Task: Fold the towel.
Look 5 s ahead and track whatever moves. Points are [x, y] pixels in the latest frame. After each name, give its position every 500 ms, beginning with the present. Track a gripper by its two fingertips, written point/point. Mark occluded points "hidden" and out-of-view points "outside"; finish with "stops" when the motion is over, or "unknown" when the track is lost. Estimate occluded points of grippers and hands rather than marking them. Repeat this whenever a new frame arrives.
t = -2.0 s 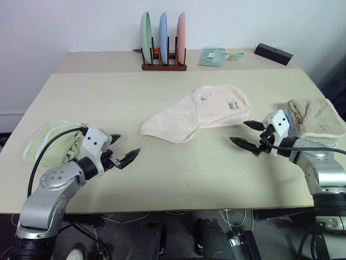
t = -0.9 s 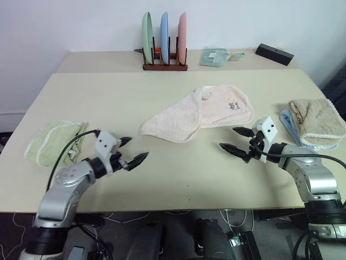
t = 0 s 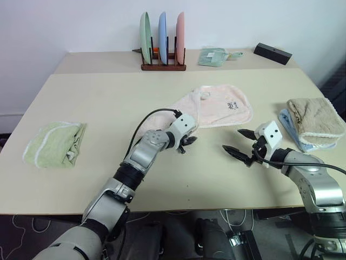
pale pink towel: [198, 113] [197, 115] [178, 138] [175, 138] [173, 139] [173, 139] [171, 139] [170, 128] [168, 109] [172, 121] [180, 148]
left gripper: [192, 133]/[198, 138] [183, 142]/[185, 144] [124, 167]/[127, 168] [119, 165]/[122, 165] [118, 164]/[120, 164] [118, 162]/[120, 163] [121, 160]/[123, 161] [116, 144]/[118, 146] [108, 119]/[110, 120] [106, 129]/[108, 131] [110, 163]/[113, 164]
right gripper: [237, 131]/[222, 146] [238, 122]/[222, 137] [246, 105]/[231, 125] [237, 114]/[230, 127] [228, 124]/[230, 127] [228, 123]/[229, 131] [226, 124]/[228, 128] [231, 113]/[232, 115] [241, 93]/[241, 95] [247, 112]/[247, 114] [254, 139]/[255, 141]

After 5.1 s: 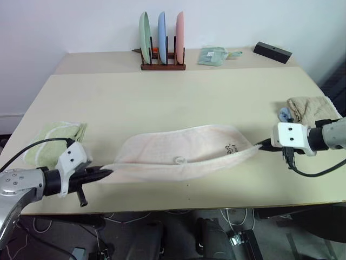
pale pink towel: [181, 153] [174, 143] [174, 143] [174, 143] [174, 143] [177, 142] [187, 141] [187, 142] stops
left gripper: [111, 170]/[114, 171] [110, 138]/[112, 139] [103, 132]/[117, 139] [117, 127]/[132, 140] [149, 135]/[161, 153] [164, 142]/[174, 162] [162, 143]/[173, 162] [161, 141]/[171, 160] [159, 142]/[170, 161] [155, 154]/[167, 170] [149, 167]/[164, 177]
right gripper: [255, 145]/[257, 147] [237, 119]/[238, 122] [248, 114]/[242, 127] [250, 127]/[242, 140] [229, 146]/[230, 148] [243, 130]/[244, 132] [249, 126]/[250, 128] [215, 128]/[215, 131] [203, 137]/[198, 149] [209, 133]/[206, 144] [208, 131]/[207, 137]

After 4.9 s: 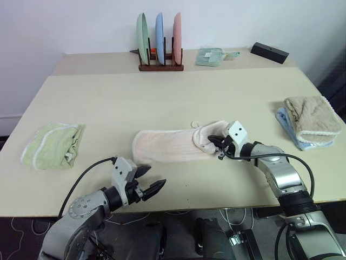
pale pink towel: [188, 144] [188, 144] [188, 144] [184, 142] [181, 141] [182, 141] [182, 141] [183, 142] [183, 142] [183, 142] [164, 125]
left gripper: [151, 166]/[167, 179] [138, 169]/[156, 168] [155, 143]/[158, 142] [169, 140]/[172, 140] [184, 137]/[187, 137] [197, 148]/[200, 150] [183, 133]/[194, 146] [163, 116]/[167, 119] [166, 139]/[169, 141] [148, 123]/[159, 127] [130, 111]/[143, 113]
right gripper: [207, 137]/[209, 139] [212, 109]/[202, 130] [198, 131]/[191, 157] [206, 128]/[198, 152] [214, 124]/[205, 147] [223, 123]/[212, 145] [218, 118]/[211, 134] [205, 106]/[204, 108] [186, 141]/[184, 144] [200, 120]/[190, 140] [208, 112]/[197, 134]

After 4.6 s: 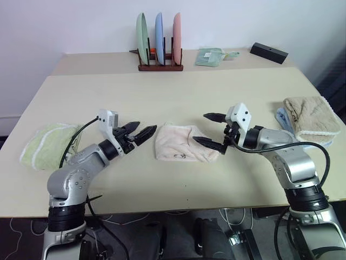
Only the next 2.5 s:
pale pink towel: [183, 142] [159, 121] [134, 99] [79, 87] [43, 137] [44, 138]
left gripper: [141, 121]/[157, 125] [128, 108]/[139, 110] [115, 95]/[120, 95] [69, 95]/[70, 93] [44, 149]/[44, 147] [70, 154]/[73, 151]
right gripper: [203, 115]/[192, 137] [210, 111]/[198, 133] [216, 107]/[204, 130] [220, 106]/[207, 128] [216, 108]/[203, 130] [216, 110]/[203, 132]

